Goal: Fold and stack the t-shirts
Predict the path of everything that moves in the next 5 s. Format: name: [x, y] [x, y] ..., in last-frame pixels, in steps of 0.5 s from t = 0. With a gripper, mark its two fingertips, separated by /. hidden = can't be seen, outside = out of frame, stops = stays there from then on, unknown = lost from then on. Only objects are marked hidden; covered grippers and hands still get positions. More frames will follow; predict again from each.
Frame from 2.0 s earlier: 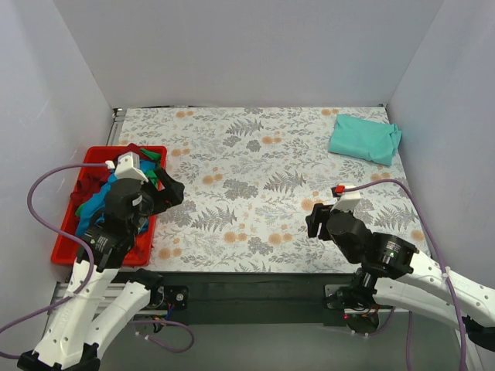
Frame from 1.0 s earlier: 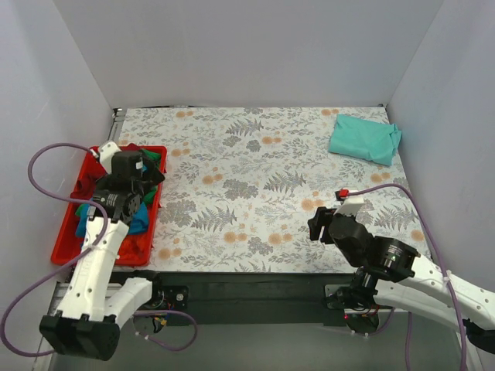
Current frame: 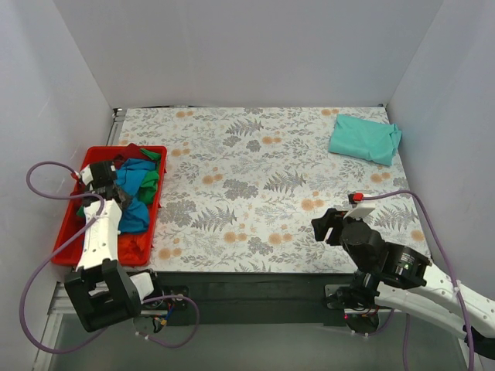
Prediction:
blue t-shirt: [124, 198] [117, 172] [145, 163] [198, 182] [251, 202] [275, 210] [275, 210] [275, 210] [275, 208] [276, 205] [292, 204]
robot's left gripper: [122, 207]/[124, 205] [89, 152]/[92, 149] [133, 127]/[135, 125] [154, 111]/[156, 109] [262, 164]/[265, 163] [214, 200]/[239, 196] [223, 230]/[245, 225] [235, 237]/[254, 233] [247, 229]/[249, 229] [234, 203]/[236, 202] [245, 228]/[260, 225]
robot's right gripper: [313, 220]/[331, 219] [310, 222]/[329, 221] [309, 223]/[328, 222] [306, 221]/[325, 220] [303, 220]/[321, 219] [301, 221]/[322, 220] [318, 211]/[337, 216] [311, 213]/[328, 218] [314, 217]/[328, 220] [325, 193]/[325, 193] [338, 175]/[338, 175]

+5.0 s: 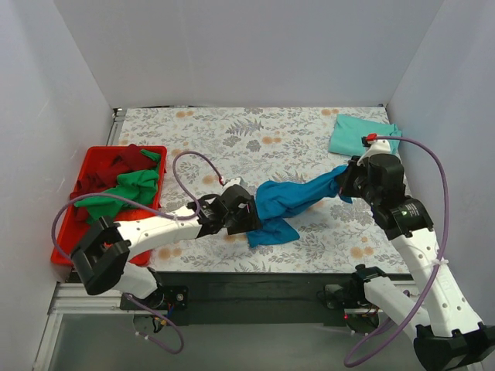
blue t-shirt: [292, 204] [292, 206] [292, 208] [292, 208] [288, 204] [275, 228] [266, 220] stops
robot's left gripper: [247, 229]/[262, 226] [252, 237]/[264, 235] [245, 239]/[259, 237] [254, 239]/[256, 239] [221, 204]/[224, 203] [224, 198]/[226, 198] [207, 207]/[219, 205] [209, 229]/[219, 226] [211, 229]/[221, 225] [214, 230]/[224, 226] [219, 230]/[228, 227]
robot's right gripper: [338, 177]/[338, 177] [337, 184]/[337, 184] [337, 188]/[337, 188] [337, 188]/[337, 188] [368, 171]/[368, 171] [335, 176]/[336, 176] [307, 204]/[323, 205] [303, 234]/[318, 235] [300, 242]/[312, 243] [309, 237]/[309, 237] [317, 231]/[317, 231]

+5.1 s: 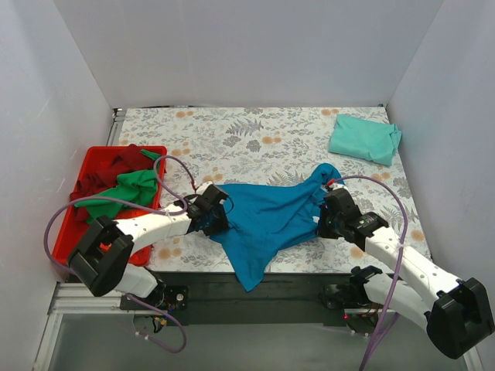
blue t-shirt: [268, 219] [268, 219] [269, 217] [283, 212] [277, 212] [276, 212] [276, 212] [276, 212] [276, 209] [277, 192] [274, 149]
robot's left gripper: [220, 230]/[228, 227] [224, 227]/[229, 225] [213, 221]/[215, 220] [180, 211]/[182, 210] [177, 203]/[179, 202] [186, 203]/[188, 202] [187, 205]/[189, 205] [187, 206]/[189, 205] [187, 206]/[189, 205] [188, 184]/[190, 183] [182, 125]/[184, 124]
robot's right gripper: [318, 230]/[318, 230] [318, 230]/[318, 230] [323, 220]/[323, 220] [354, 184]/[354, 184] [349, 178]/[363, 180] [334, 223]/[350, 227] [325, 234]/[337, 237] [324, 235]/[332, 237] [327, 236]/[327, 236] [330, 168]/[330, 168] [352, 110]/[352, 110]

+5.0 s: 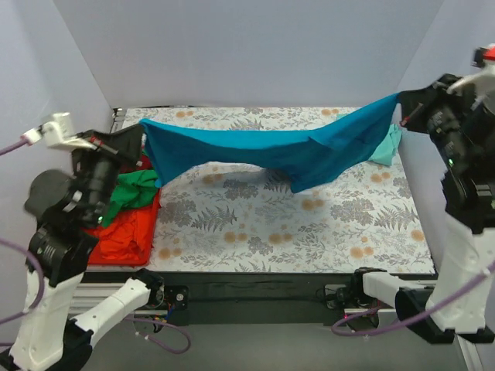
blue t-shirt: [274, 149] [297, 190] [296, 185] [301, 139] [309, 175] [308, 211] [300, 208] [291, 202] [287, 199] [284, 195] [278, 186]
robot's left gripper: [142, 122]/[144, 122] [128, 133]/[130, 133] [198, 138]/[200, 138] [158, 128]/[160, 128] [124, 146]/[126, 147] [196, 139]/[198, 139] [179, 126]/[203, 118] [214, 179]/[238, 173] [209, 204]/[233, 196] [204, 192]/[227, 183] [203, 174]/[225, 166]
robot's right gripper: [403, 91]/[403, 91] [491, 107]/[491, 107] [384, 98]/[384, 98] [441, 75]/[441, 75] outside [401, 67]/[401, 67] [328, 83]/[355, 85] [324, 145]/[348, 150] [312, 179]/[333, 184] [309, 188]/[328, 193] [304, 171]/[323, 177]

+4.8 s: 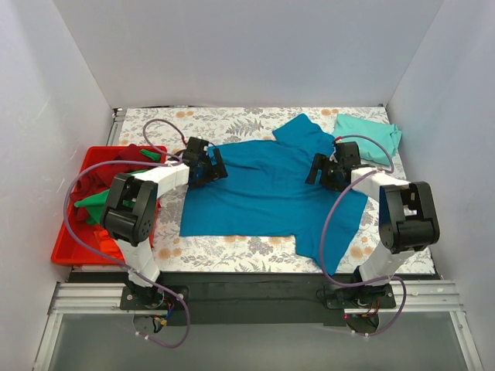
blue t-shirt: [281, 191] [275, 180] [275, 180] [275, 180] [275, 180] [275, 180] [277, 179] stops
robot's left gripper: [202, 184]/[225, 176] [202, 171]/[225, 163] [181, 185]/[200, 176] [174, 210]/[187, 204] [173, 221]/[185, 214] [178, 217]/[181, 215] [186, 197]/[188, 196] [177, 193]/[179, 192] [177, 191]/[179, 190] stops
robot's right gripper: [307, 181]/[326, 187] [302, 170]/[320, 175] [305, 171]/[324, 175] [311, 198]/[331, 203] [311, 198]/[332, 203] [312, 200]/[333, 206] [317, 212]/[338, 218] [319, 218]/[341, 224] [322, 210]/[344, 217] [326, 232]/[346, 240] [329, 238]/[344, 245]

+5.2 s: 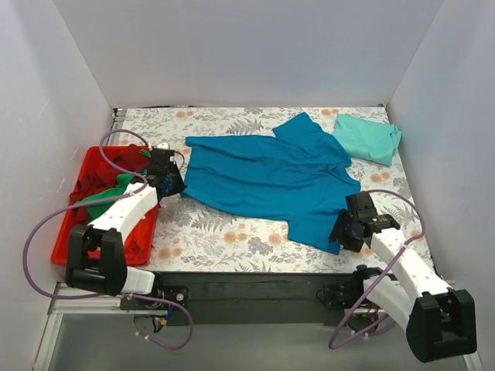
blue t-shirt: [278, 179] [278, 179] [278, 179] [278, 179] [278, 178] [273, 173] [271, 181] [271, 188] stops
robot's left gripper: [179, 187]/[181, 187] [179, 188]/[181, 187] [179, 189]/[181, 188] [179, 189]/[181, 188] [179, 189]/[181, 188] [174, 190]/[175, 189] [161, 195]/[163, 194] [172, 205]/[174, 203] [171, 206]/[173, 204] [170, 208]/[172, 207] [171, 210]/[172, 208]
robot's right gripper: [331, 240]/[343, 246] [330, 248]/[340, 252] [334, 246]/[342, 250] [333, 248]/[337, 250] [334, 247]/[334, 247] [349, 199]/[349, 199] [370, 201]/[370, 201] [358, 199]/[358, 199] [337, 182]/[337, 182] [330, 173]/[330, 173] [334, 171]/[334, 171]

